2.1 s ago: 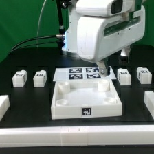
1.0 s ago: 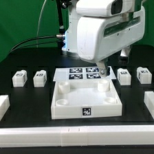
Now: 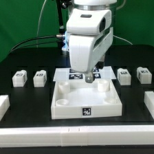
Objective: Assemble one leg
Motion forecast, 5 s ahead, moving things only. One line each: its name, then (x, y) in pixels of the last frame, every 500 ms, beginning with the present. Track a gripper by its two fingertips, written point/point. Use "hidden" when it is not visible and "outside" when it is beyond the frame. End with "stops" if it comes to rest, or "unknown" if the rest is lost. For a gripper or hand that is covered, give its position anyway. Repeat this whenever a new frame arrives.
white square tabletop: (86, 100) (86, 100) (86, 100) (86, 100) (86, 100) (86, 99) (84, 98) (89, 100) (96, 102) (104, 105) (116, 108)
gripper: (91, 81)/(98, 69) (90, 80)/(93, 69) (91, 80)/(92, 69) (90, 81)/(89, 70) (90, 86)/(88, 74) (90, 87)/(90, 77) (90, 83)/(90, 82) (90, 83)/(90, 82) (93, 84)/(93, 83) (108, 88)/(108, 87) (118, 91)/(118, 90)

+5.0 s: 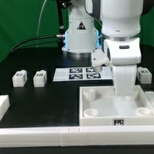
gripper: (118, 91)/(118, 90) (120, 92)/(120, 90) (120, 92)/(119, 91) (120, 99)/(117, 86) (120, 99)/(117, 85) (116, 81)/(115, 70) (110, 78)/(116, 68) (105, 77)/(122, 70) (118, 71)/(140, 68) (137, 67)/outside (136, 66)/outside

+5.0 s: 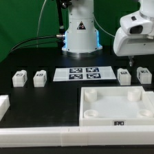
white table leg: (144, 75) (144, 75) (144, 75) (144, 75) (144, 75) (144, 75) (144, 75) (144, 75) (143, 72) (140, 60) (141, 57)
gripper: (136, 66)/outside (130, 67)/(151, 65) (133, 70)/(153, 69) (136, 73)/outside (137, 77)/outside (137, 78)/outside (137, 79)/(153, 77) (141, 78)/(150, 78) (141, 76)/(150, 76) (137, 61)/(147, 61) (138, 60)/(148, 59)

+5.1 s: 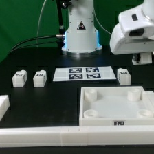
white table leg: (141, 57) (140, 59) (131, 60) (130, 64) (134, 69) (139, 74) (141, 77) (150, 80) (151, 84) (147, 89) (147, 93)
gripper: (139, 60)/(149, 59) (138, 62)/(149, 60) (123, 58)/(134, 56) (125, 61)/(136, 59) (128, 65)/(140, 63) (133, 72)/(146, 69) (134, 72)/(147, 70) (148, 74)/outside (147, 76)/outside (141, 82)/outside (141, 86)/outside

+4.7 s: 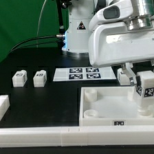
white square tabletop: (117, 109) (116, 109) (116, 109) (116, 109) (116, 109) (115, 110) (114, 110) stops
white table leg: (145, 91) (148, 94) (148, 95) (148, 96) (148, 96) (147, 96) (145, 96) stops
gripper: (139, 85)/(153, 83) (143, 87)/outside (142, 90)/outside (141, 90)/(153, 88) (142, 90)/outside (141, 90)/(153, 88) (139, 90)/(152, 88) (134, 91)/outside (131, 92)/outside (134, 90)/outside (130, 94)/outside

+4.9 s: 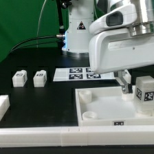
white square tabletop: (114, 110) (114, 110) (115, 109) (116, 109) (117, 108) (117, 109) (117, 110) stops
white table leg: (145, 96) (145, 95) (146, 95) (146, 95) (147, 95) (146, 95) (148, 97) stops
gripper: (131, 93)/outside (134, 93)/outside (134, 95)/outside (141, 93)/outside (139, 93)/(153, 91) (136, 91)/(150, 94) (140, 90)/(148, 96) (138, 88)/(153, 99) (133, 90)/outside (134, 93)/outside (133, 97)/outside

